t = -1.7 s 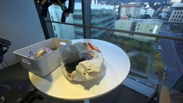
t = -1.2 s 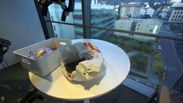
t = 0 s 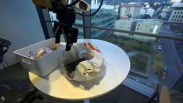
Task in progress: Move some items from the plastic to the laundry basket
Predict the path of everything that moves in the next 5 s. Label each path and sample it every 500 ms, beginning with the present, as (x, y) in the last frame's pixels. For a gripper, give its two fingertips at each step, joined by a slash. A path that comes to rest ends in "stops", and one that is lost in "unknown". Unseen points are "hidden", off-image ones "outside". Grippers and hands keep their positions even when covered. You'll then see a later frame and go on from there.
black bowl: (75, 66) (75, 66) (75, 66) (75, 66) (75, 66) (76, 66) (76, 61) (76, 55) (77, 48) (64, 36) (42, 39)
gripper: (68, 50)/(58, 43) (63, 67)/(58, 58) (70, 68)/(66, 60) (73, 71)/(69, 63) (75, 72)/(72, 68) (78, 70)/(78, 69) (88, 63)/(88, 63) (91, 55)/(91, 55) (85, 49)/(84, 49) (69, 39)/(69, 38) (48, 43)/(47, 42)

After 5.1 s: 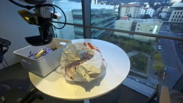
black bowl: (39, 40) (32, 47) (35, 55) (40, 58) (43, 58) (45, 58) stops
gripper: (46, 44)/(45, 43) (40, 51)/(39, 50) (43, 57)/(43, 56) (47, 58)/(42, 55) (61, 49)/(53, 44) (78, 50)/(71, 44) (76, 64)/(69, 56) (77, 70)/(70, 62) (76, 77)/(69, 70) (78, 78)/(71, 71) (78, 78)/(75, 75)

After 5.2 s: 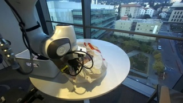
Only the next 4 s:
red plush radish with green leaves: hidden (90, 57) (80, 50) (65, 40) (57, 42) (48, 43) (41, 45) (42, 52) (40, 53)
gripper: (78, 76)/(77, 74) (85, 65)/(84, 64) (85, 45)/(84, 44) (56, 36)/(55, 35) (44, 31)/(43, 29) (31, 35)/(30, 34) (34, 44)/(32, 43) (46, 45)/(37, 43) (58, 43)/(47, 42)

